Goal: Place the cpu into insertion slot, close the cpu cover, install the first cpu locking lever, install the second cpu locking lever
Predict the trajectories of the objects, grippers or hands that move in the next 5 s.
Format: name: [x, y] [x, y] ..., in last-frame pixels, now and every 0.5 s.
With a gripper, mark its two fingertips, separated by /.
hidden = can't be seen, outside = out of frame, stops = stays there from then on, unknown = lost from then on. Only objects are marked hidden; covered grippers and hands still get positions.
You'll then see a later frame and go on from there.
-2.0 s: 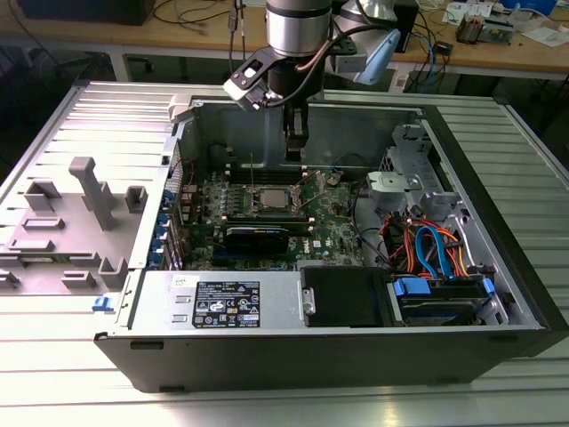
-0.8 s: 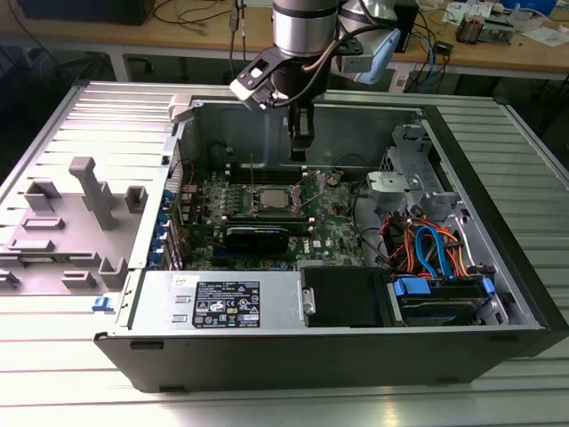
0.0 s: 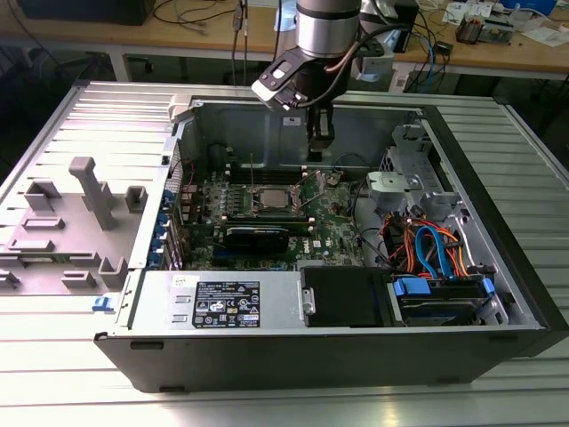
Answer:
gripper: [315, 160]/[315, 159] [318, 160]/[318, 160] [320, 160]/[320, 160] [321, 160]/[321, 160] [322, 160]/[322, 160] [325, 160]/[325, 160] stops

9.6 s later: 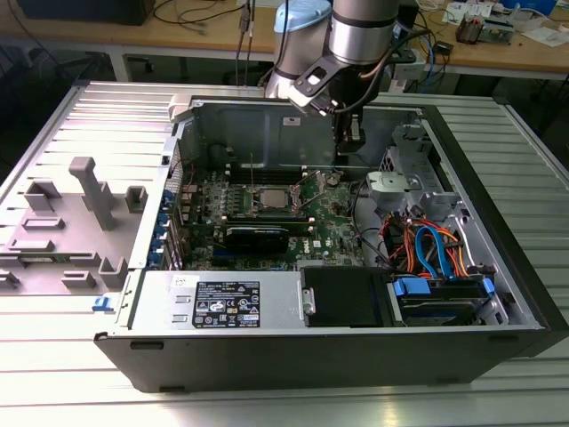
gripper: [340, 163]/[340, 163] [343, 163]/[343, 163] [344, 167]/[344, 167] [342, 172]/[342, 172] [338, 176]/[338, 175] [337, 183]/[337, 183] [334, 185]/[334, 185] [328, 186]/[328, 185] stops

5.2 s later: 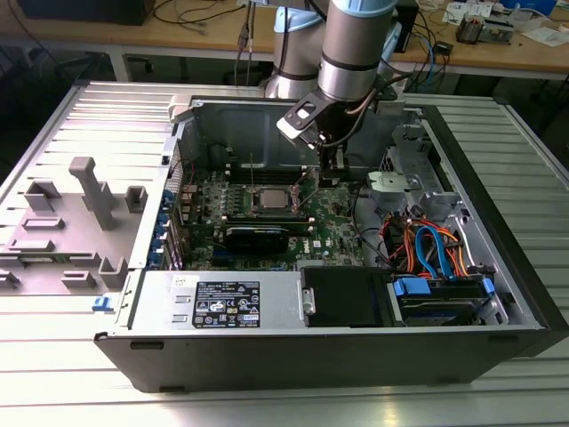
metal cpu socket cover: [307, 188] [305, 187] [303, 187] [301, 186] [299, 186] [297, 186] [295, 186] [284, 192] [275, 198] stops
gripper: [324, 186]/[324, 185] [322, 185]/[322, 185] [318, 185]/[318, 185] [315, 185]/[315, 185] [311, 185]/[311, 185] [308, 185]/[308, 185] [305, 185]/[305, 185] [302, 185]/[302, 185] [300, 185]/[300, 185] [298, 185]/[298, 185] [295, 185]/[295, 185]

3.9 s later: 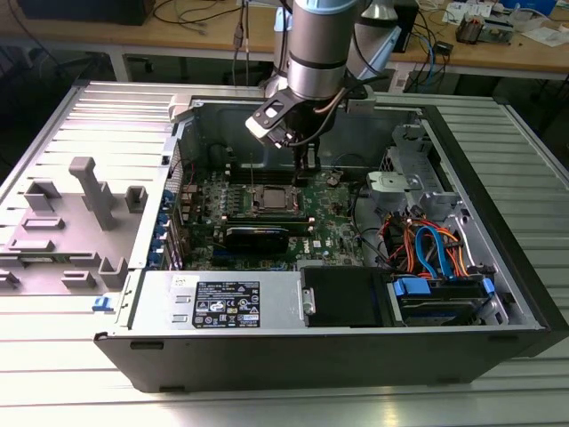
gripper: [300, 185]/[300, 185] [298, 185]/[298, 185] [295, 185]/[295, 185] [293, 185]/[293, 185] [291, 185]/[291, 185] [288, 185]/[288, 185] [286, 185]/[285, 185] [283, 185]/[283, 185] [282, 185]/[282, 185] stops

